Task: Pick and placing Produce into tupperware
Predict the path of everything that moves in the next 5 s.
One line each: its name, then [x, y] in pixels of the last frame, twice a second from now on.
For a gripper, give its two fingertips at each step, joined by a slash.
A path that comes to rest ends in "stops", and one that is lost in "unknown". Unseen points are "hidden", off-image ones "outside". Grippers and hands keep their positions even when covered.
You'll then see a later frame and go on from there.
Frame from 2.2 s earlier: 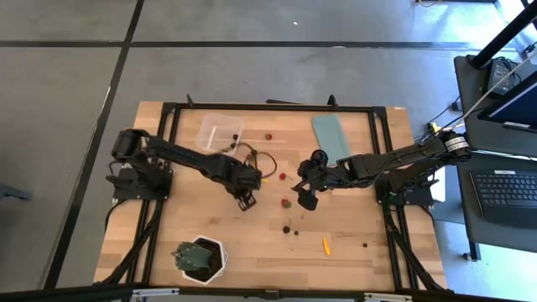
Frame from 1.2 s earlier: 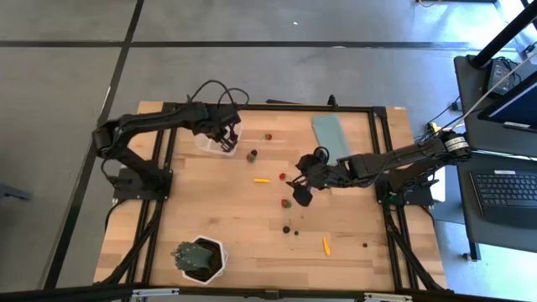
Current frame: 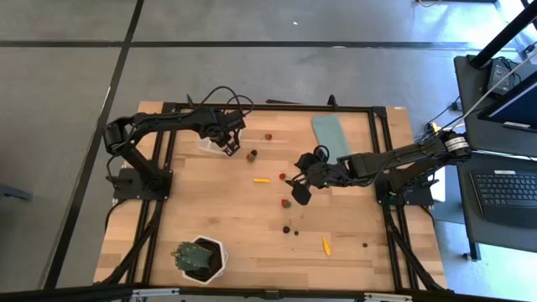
robot's left gripper: [220, 136]/[223, 138] [238, 142]/[243, 148] [245, 145]/[250, 153] [248, 145]/[253, 152] [248, 146]/[253, 154] [248, 153]/[251, 161] [249, 152]/[249, 161] [249, 152]/[249, 161] [249, 152]/[248, 161] [250, 153]/[249, 163] [251, 149]/[250, 161]

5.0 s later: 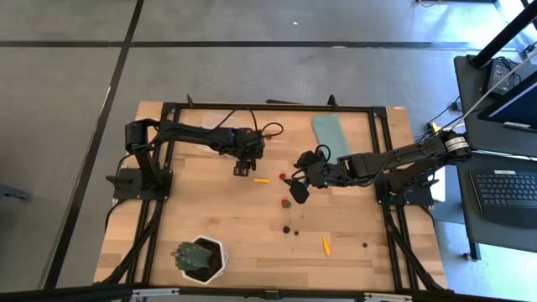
robot's left gripper: [251, 149]/[250, 161] [252, 150]/[251, 162] [251, 153]/[250, 165] [251, 155]/[250, 164] [251, 157]/[251, 163] [250, 157]/[249, 163] [247, 140]/[247, 147] [220, 128]/[223, 133] [221, 133]/[225, 138] [223, 132]/[228, 139] [243, 140]/[245, 148]

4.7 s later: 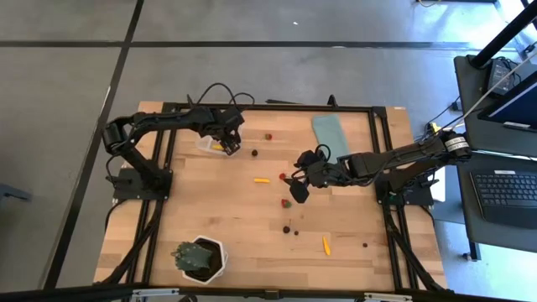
robot's left gripper: [224, 132]/[228, 139] [256, 144]/[257, 153] [260, 145]/[261, 154] [259, 144]/[260, 153] [255, 146]/[256, 154] [255, 148]/[256, 156] [255, 152]/[256, 160] [253, 153]/[253, 161] [252, 154]/[253, 161] [252, 157]/[253, 161] [255, 150]/[256, 154]

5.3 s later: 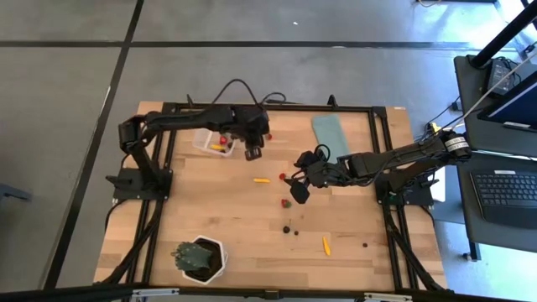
robot's left gripper: [258, 137]/[259, 141] [230, 124]/[233, 128] [222, 131]/[225, 135] [221, 132]/[225, 137] [230, 129]/[234, 136] [264, 168]/[264, 174] [267, 175]/[266, 179] [267, 174]/[266, 181] [264, 174]/[263, 183] [262, 179]/[261, 186] [261, 182]/[261, 183]

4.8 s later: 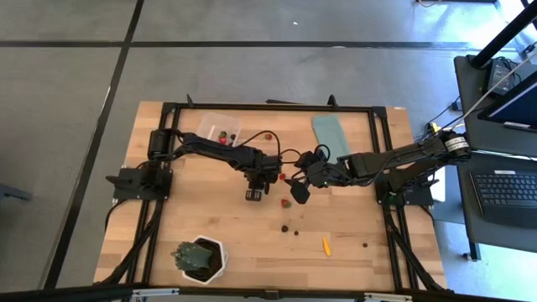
robot's left gripper: [261, 181]/[260, 184] [259, 180]/[258, 181] [243, 154]/[243, 155] [219, 133]/[220, 133] [220, 143]/[221, 143] [220, 143]/[221, 144] [218, 139]/[223, 145] [218, 137]/[224, 145] [249, 137]/[252, 145] [277, 157]/[276, 165] [279, 163]/[279, 170]
robot's right gripper: [285, 181]/[294, 166] [285, 181]/[294, 166] [285, 180]/[294, 166] [285, 180]/[294, 166] [285, 180]/[294, 166] [285, 180]/[294, 166] [285, 180]/[294, 166] [285, 180]/[294, 166] [285, 180]/[294, 166] [285, 181]/[294, 166] [295, 189]/[303, 174]

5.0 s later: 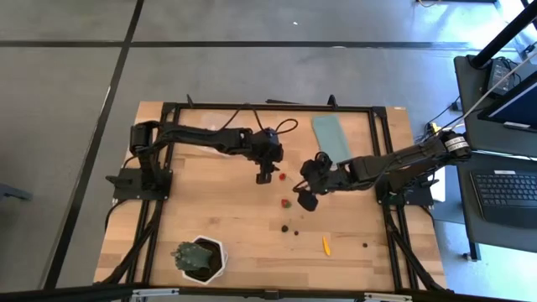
robot's left gripper: [279, 163]/[279, 170] [284, 167]/[284, 175] [284, 167]/[284, 176] [284, 164]/[283, 175] [283, 167]/[282, 178] [282, 173]/[281, 183] [282, 175]/[281, 182] stops
robot's right gripper: [295, 189]/[303, 174] [307, 179]/[316, 163] [313, 186]/[318, 170] stops

